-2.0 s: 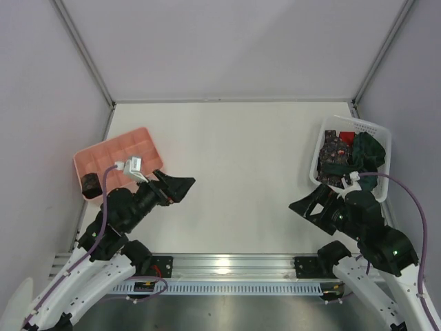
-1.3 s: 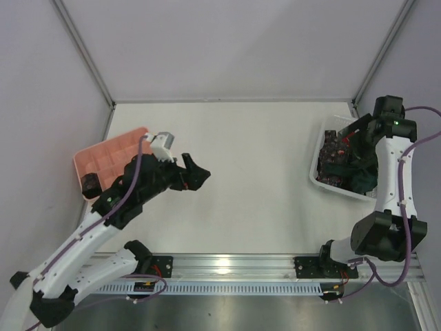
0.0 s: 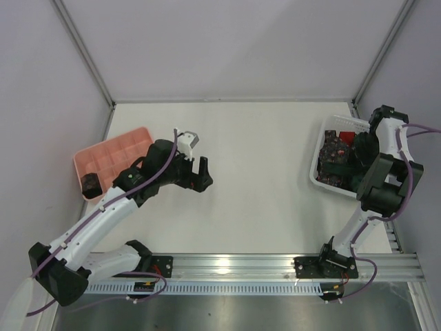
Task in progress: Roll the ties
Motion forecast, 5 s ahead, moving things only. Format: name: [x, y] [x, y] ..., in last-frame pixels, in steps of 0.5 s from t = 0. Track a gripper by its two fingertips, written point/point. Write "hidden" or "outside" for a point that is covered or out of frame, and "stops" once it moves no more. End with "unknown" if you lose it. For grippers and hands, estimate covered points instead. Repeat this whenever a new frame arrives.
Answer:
dark green tie: [359, 165] [365, 131] [292, 87] [270, 111] [256, 141] [267, 166] [268, 170] [269, 172] [269, 172] [271, 175] [278, 179]
robot's left gripper: [191, 172]/[211, 180] [185, 168]/[206, 170] [177, 174]/[194, 173] [173, 179]/[190, 175] [171, 190]/[187, 186] [186, 213]/[199, 209] [212, 226]/[225, 225] [224, 226]/[240, 227] [214, 230]/[230, 231] [228, 228]/[246, 230] [268, 219]/[284, 223]
robot's right gripper: [354, 165]/[357, 173] [351, 92]/[351, 92] [286, 9]/[286, 9] outside [256, 159]/[256, 159] [273, 211]/[273, 211] [272, 219]/[285, 235] [265, 167]/[287, 171] [253, 136]/[273, 141] [268, 141]/[274, 143] [275, 147]/[275, 147]

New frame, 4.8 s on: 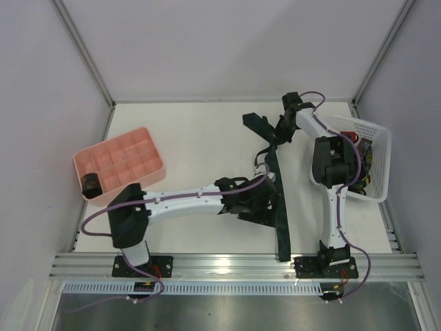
dark green tie: [276, 179] [283, 177] [287, 177] [287, 177] [276, 176] [257, 178] [250, 182] [249, 185] [248, 189] [247, 187] [243, 184]
white plastic basket: [351, 158] [352, 158] [355, 160] [357, 164] stops
robot's left gripper: [256, 221]/[276, 225] [276, 239]/[281, 241] [272, 241]/[273, 241] [292, 241]/[292, 241] [281, 242]/[281, 242] [220, 235]/[220, 235] [208, 218]/[217, 218] [219, 218]/[219, 218] [216, 226]/[216, 226] [206, 223]/[206, 223] [202, 213]/[202, 213]
robot's right gripper: [273, 145]/[273, 145] [284, 150]/[284, 150] [293, 132]/[303, 139] [298, 134]/[305, 140] [292, 136]/[298, 142] [274, 146]/[280, 151] [269, 141]/[276, 148] [274, 149]/[283, 159] [276, 156]/[286, 165] [280, 133]/[284, 136] [285, 142]/[285, 142]

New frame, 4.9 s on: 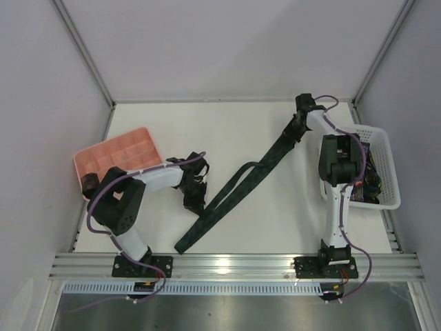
robot's left gripper: [203, 215]/[203, 215] [187, 198]/[190, 197] [190, 190]/[196, 189] [196, 205]/[199, 205] [202, 209]/[203, 209] [203, 210]/[204, 210] [203, 210]/[204, 210] [203, 210]/[204, 210] [203, 210]/[204, 210] [202, 210]/[202, 210] [198, 201]/[204, 201]
robot's right gripper: [283, 142]/[283, 142] [286, 139]/[288, 140] [288, 141]/[294, 145] [284, 150]/[289, 154] [284, 150]/[289, 153] [285, 151]/[288, 152] [285, 146]/[289, 149] [285, 150]/[288, 152] [287, 151]/[287, 151] [290, 141]/[290, 141] [292, 145]/[296, 147]

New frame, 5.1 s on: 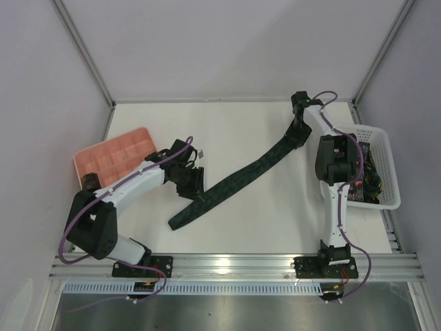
dark green tie: [243, 177] [243, 177] [243, 177] [243, 177] [244, 175] [245, 174] [246, 173] [247, 174] [248, 173] [258, 166] [264, 162]
robot's left gripper: [197, 199]/[204, 199] [183, 206]/[190, 206] [188, 195]/[196, 195] [196, 192]/[204, 192] [202, 194]/[202, 194] [202, 192]/[202, 192] [202, 201]/[202, 201] [193, 192]/[206, 192] [188, 192]/[199, 190] [184, 193]/[193, 190] [183, 197]/[196, 190]
robot's right gripper: [289, 144]/[296, 148] [259, 154]/[264, 156] [255, 169]/[255, 169] [253, 173]/[253, 173] [251, 172]/[251, 172] [251, 172]/[251, 172] [251, 172]/[251, 172] [255, 172]/[255, 172] [276, 136]/[277, 136] [294, 136]/[295, 136] [299, 122]/[306, 125]

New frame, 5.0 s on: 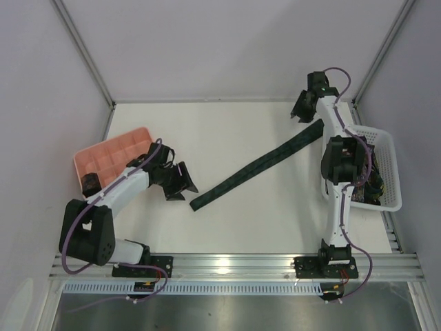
robot's left gripper: [184, 198]/[197, 191] [184, 207]/[192, 200] [184, 208]/[191, 201] [187, 208]/[194, 201] [190, 208]/[197, 202] [193, 205]/[193, 204] [191, 205]/[192, 205] [194, 199]/[194, 199] [201, 191]/[203, 190] [201, 193]/[201, 193] [194, 201]/[194, 201]
robot's right gripper: [292, 118]/[299, 121] [220, 174]/[221, 175] [202, 191]/[202, 191] [205, 199]/[205, 199] [205, 197]/[205, 197] [207, 196]/[207, 196] [209, 196]/[209, 196] [207, 198]/[207, 198] [206, 199]/[206, 199] [209, 197]/[209, 197] [213, 193]/[213, 193]

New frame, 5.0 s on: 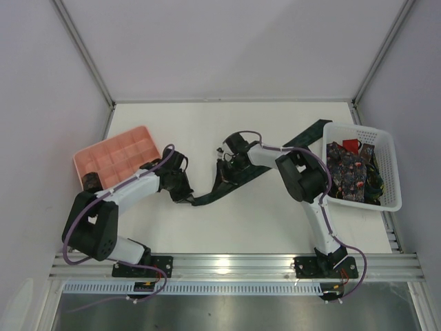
robot's left gripper: [194, 201]/[194, 201] [193, 201]/[193, 201] [193, 201]/[193, 201] [200, 193]/[200, 193] [203, 194]/[203, 194] [203, 192]/[203, 192] [207, 189]/[207, 189] [211, 190]/[211, 190] [211, 191]/[214, 190] [211, 191]/[219, 188] [213, 191]/[223, 187]
robot's right gripper: [213, 193]/[213, 193] [205, 197]/[205, 197] [206, 197]/[206, 197] [205, 198]/[205, 198] [207, 196]/[207, 196] [215, 191]/[215, 191] [216, 191]/[216, 191] [216, 190]/[216, 190] [217, 190]/[217, 190] [223, 182]/[223, 182] [211, 178]/[211, 178]

